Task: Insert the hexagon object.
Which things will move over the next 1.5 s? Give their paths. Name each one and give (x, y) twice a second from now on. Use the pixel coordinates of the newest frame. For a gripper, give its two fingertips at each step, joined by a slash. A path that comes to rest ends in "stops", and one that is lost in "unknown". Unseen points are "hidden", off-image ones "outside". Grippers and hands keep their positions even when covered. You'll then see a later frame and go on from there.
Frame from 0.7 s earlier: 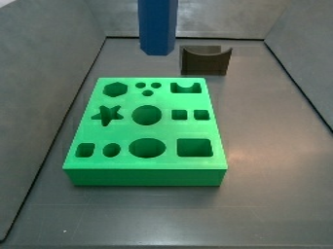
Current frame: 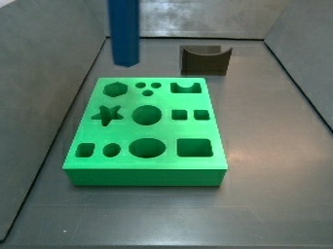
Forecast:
blue hexagonal peg: (124, 25) (105, 44) (107, 51) (109, 58)
robot gripper: outside (86, 21)/(118, 30) (90, 32)/(119, 41) (93, 43)/(120, 52)

